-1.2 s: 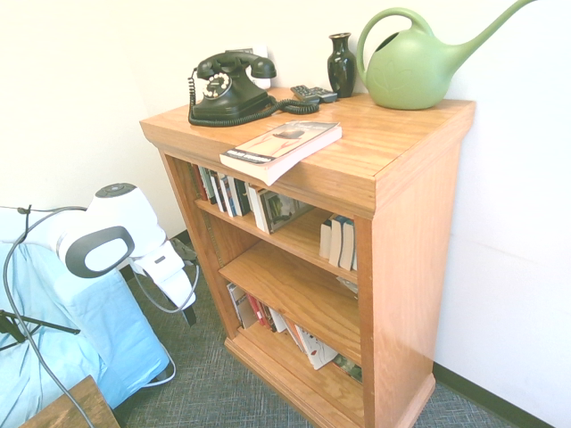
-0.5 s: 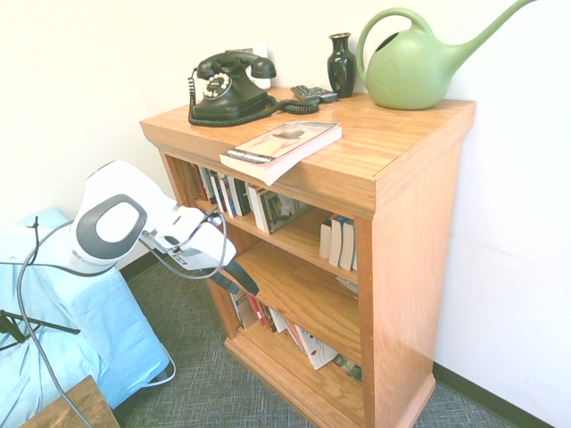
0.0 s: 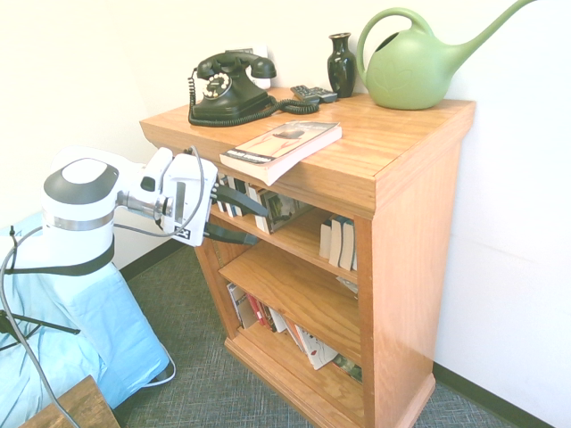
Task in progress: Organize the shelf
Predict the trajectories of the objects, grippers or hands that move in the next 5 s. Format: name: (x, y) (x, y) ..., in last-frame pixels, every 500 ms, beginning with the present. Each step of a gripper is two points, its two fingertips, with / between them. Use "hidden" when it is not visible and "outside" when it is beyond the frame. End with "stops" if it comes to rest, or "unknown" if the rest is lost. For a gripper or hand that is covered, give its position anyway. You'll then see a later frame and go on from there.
paperback book with bowler hat cover: (282, 151) (282, 151) (282, 151) (283, 152) (279, 154) (256, 163) (232, 173) (225, 198) (229, 233) (244, 240) (261, 228)
gripper: (263, 209)/(254, 235) (235, 129)/(247, 170) (266, 128)/(274, 167) (268, 131)/(275, 168) (270, 142)/(274, 160) (269, 149)/(270, 153) (230, 151)/(230, 154) (204, 237)/(204, 238) (216, 259)/(215, 259) (238, 248)/(236, 248) (255, 233)/(253, 233)

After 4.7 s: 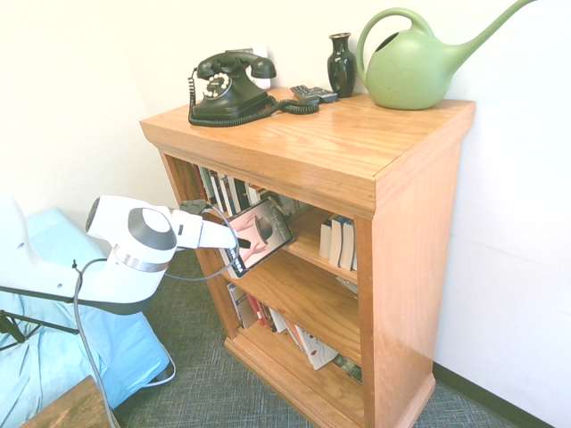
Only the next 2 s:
paperback book with bowler hat cover: (253, 235) (267, 223) (278, 217) stops
gripper: (246, 242)/(244, 242) (261, 226)/(259, 226) (271, 219)/(269, 219) (274, 218)/(272, 218) (275, 218)/(265, 217)

